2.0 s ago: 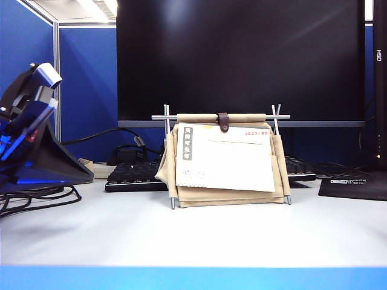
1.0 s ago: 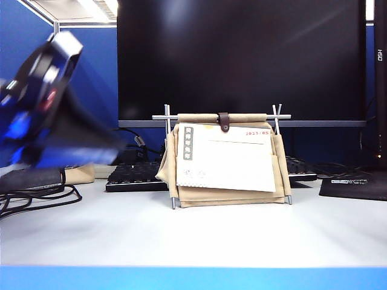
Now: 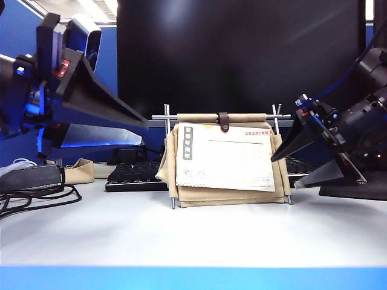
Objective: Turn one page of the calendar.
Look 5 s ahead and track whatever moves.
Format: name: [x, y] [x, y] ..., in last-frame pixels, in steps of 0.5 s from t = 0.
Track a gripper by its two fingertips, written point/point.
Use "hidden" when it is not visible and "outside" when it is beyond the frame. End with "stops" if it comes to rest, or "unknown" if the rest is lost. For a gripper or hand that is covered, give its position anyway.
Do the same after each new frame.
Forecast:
beige tent-shaped calendar stand: [225, 160] [225, 160] [203, 161] [202, 161] [202, 161] [202, 161] [203, 161] [203, 161] [203, 161] [202, 160] [197, 157]
white May 2023 calendar page: [225, 158] [225, 158] [202, 158] [201, 158] [201, 158] [201, 158] [199, 155] [197, 155] [197, 155] [190, 151] [186, 139]
robot's right gripper: [272, 160]/[296, 185] [269, 155]/[291, 179] [247, 168]/[269, 193] [243, 162]/[263, 191] [237, 152]/[254, 178] [236, 165]/[254, 190] [230, 161]/[246, 187] [230, 173]/[240, 190] [230, 174]/[239, 191] [231, 179]/[232, 179] [229, 155]/[230, 155]

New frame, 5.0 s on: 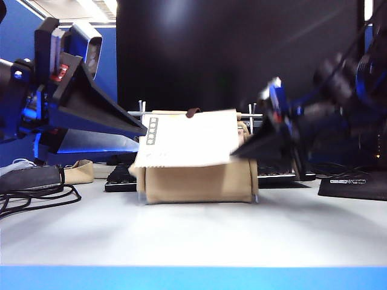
beige tent-shaped calendar stand: [197, 157] [195, 154] [195, 159] [203, 159] [208, 159] [216, 160] [208, 161] [201, 161] [198, 161] stops
white May 2023 calendar page: [186, 139] [188, 113] [180, 95] [185, 81] [194, 81] [211, 83] [210, 82] [207, 86] [199, 83] hidden hidden
robot's left gripper: [139, 148]/[147, 131] [139, 147]/[147, 132] [139, 147]/[147, 132] [139, 147]/[147, 132] [139, 150]/[146, 134] [138, 155]/[145, 139] [137, 158]/[144, 141] [137, 159]/[144, 142] [137, 160]/[143, 142] [140, 144]/[141, 142] [81, 50]/[83, 49]
robot's right gripper: [229, 155]/[230, 155] [227, 109]/[227, 109] [224, 78]/[224, 79] [223, 51]/[223, 51] [232, 56]/[232, 57] [245, 67]/[245, 68] [250, 75]/[257, 83] [248, 84]/[265, 100] [243, 45]/[259, 63] [282, 0]/[287, 4] [355, 60]/[356, 61]

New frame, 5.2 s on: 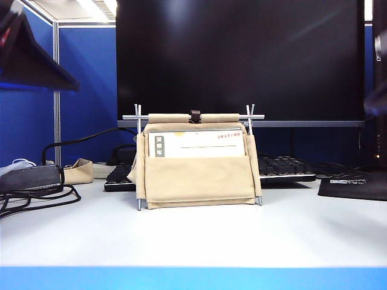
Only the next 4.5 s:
robot's left gripper: [76, 86]/[78, 85] [101, 148]/[103, 148] [96, 194]/[98, 194] [85, 182]/[87, 182] [57, 190]/[59, 190] outside outside outside outside outside
robot's right gripper: [368, 106]/[369, 106] [379, 155]/[380, 156] [378, 178]/[379, 178] [383, 196]/[384, 196] [382, 195]/[383, 195] [385, 195]/[386, 195] [377, 145]/[378, 145] outside outside outside

